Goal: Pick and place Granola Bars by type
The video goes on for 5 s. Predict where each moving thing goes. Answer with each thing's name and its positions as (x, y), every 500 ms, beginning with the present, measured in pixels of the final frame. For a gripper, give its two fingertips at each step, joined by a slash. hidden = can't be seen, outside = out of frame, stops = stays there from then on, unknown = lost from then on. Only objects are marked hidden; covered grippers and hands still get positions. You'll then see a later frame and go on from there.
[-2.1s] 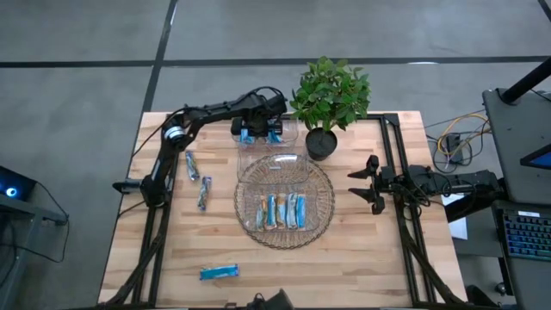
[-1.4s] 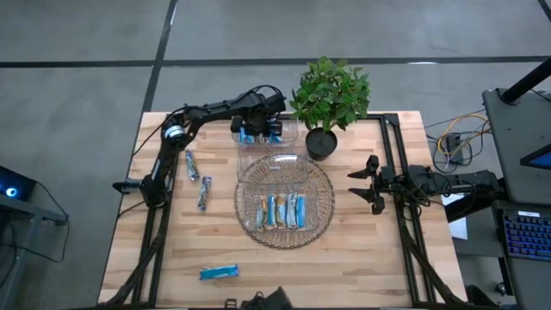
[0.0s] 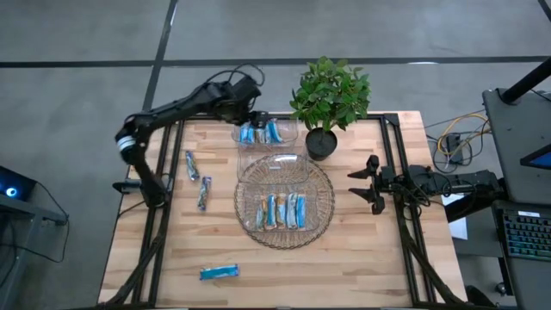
silver and blue granola bar: (192, 165) (192, 165) (192, 165) (192, 165) (192, 165) (192, 165) (194, 164) hidden hidden hidden (208, 164)
robot's left gripper: (245, 121)/(256, 123) (214, 139)/(226, 140) (205, 152)/(217, 153) (186, 159)/(199, 157) (181, 167)/(194, 166) (186, 168)/(197, 166) (188, 170)/(198, 168) (193, 170)/(194, 170) (194, 158)/(194, 158) (201, 166)/(201, 166) (224, 166)/(224, 166)

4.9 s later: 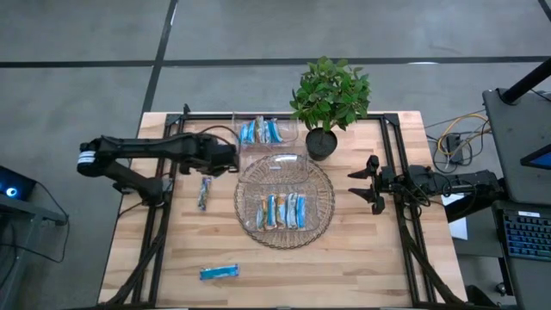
silver and blue granola bar: (208, 164) hidden hidden (288, 162) (290, 164) (293, 167) stops
robot's left gripper: (217, 167)/(218, 167) (255, 160)/(255, 160) (283, 163)/(283, 163) (284, 169)/(284, 169) (291, 170)/(291, 170) (290, 172)/(293, 172) (284, 167)/(293, 168) (264, 160)/(279, 163) (225, 164)/(241, 166) (203, 178)/(219, 179) (195, 187)/(210, 189)

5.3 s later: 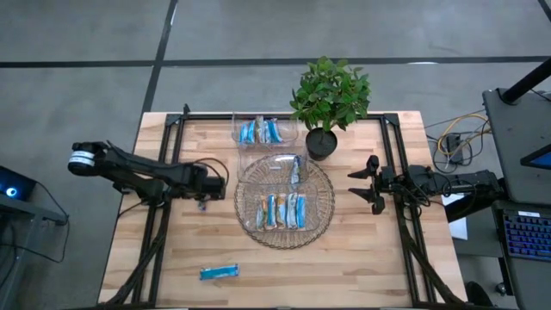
silver and blue granola bar: (204, 193) (205, 191) (207, 190) (214, 181) (232, 161) (255, 154) (270, 156) (277, 162) (284, 168) stops
robot's left gripper: (198, 193)/(213, 194) (200, 199)/(212, 199) (204, 199)/(207, 199) (211, 185)/(213, 185) (229, 165)/(231, 165) (254, 156)/(256, 156) (272, 168)/(273, 168) (277, 175)/(278, 175) (282, 173)/(284, 173) (277, 173)/(285, 175) (269, 159)/(278, 162)

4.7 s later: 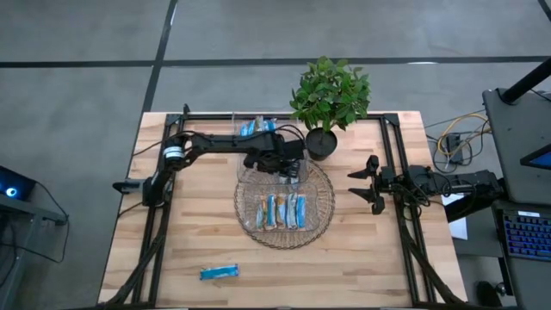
bright blue granola bar: (219, 272) (219, 272) (219, 272) (219, 272) (219, 272) (219, 272) (219, 272) (218, 271) (216, 268) (214, 265) (201, 240)
robot's left gripper: (271, 170)/(279, 172) (269, 156)/(277, 162) (253, 159)/(256, 174) (223, 202)/(220, 221) (220, 232)/(217, 251) (216, 249)/(213, 267) (213, 261)/(210, 279) (216, 263)/(214, 281) (216, 267)/(215, 274) (211, 266)/(211, 266) (197, 242)/(197, 242)

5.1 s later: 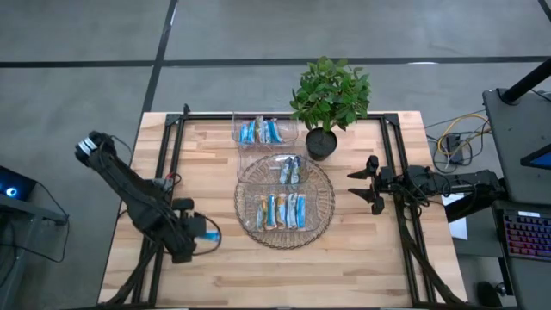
bright blue granola bar: (199, 233) (214, 196) (233, 186) (252, 175) (271, 164) (275, 167) stops
robot's left gripper: (196, 235)/(196, 235) (209, 200)/(209, 200) (230, 172)/(230, 172) (266, 164)/(266, 164) (272, 167)/(272, 167) (274, 170)/(274, 170) (278, 173)/(278, 173) (279, 173)/(282, 173) (276, 170)/(285, 170) (278, 152)/(286, 153) (267, 146)/(273, 153)

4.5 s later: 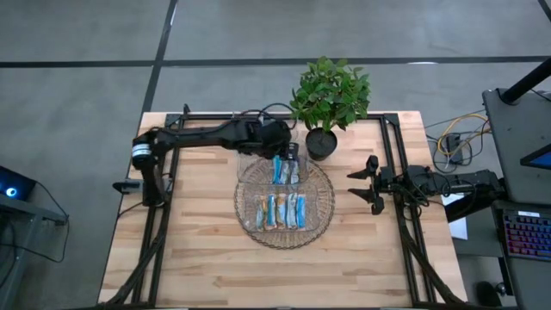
robot's left gripper: (278, 152)/(286, 153) (267, 146)/(273, 153) (242, 170)/(243, 179) (226, 178)/(226, 186) (220, 179)/(221, 187) (218, 173)/(219, 180) (219, 177)/(219, 185) (219, 171)/(220, 178) stops

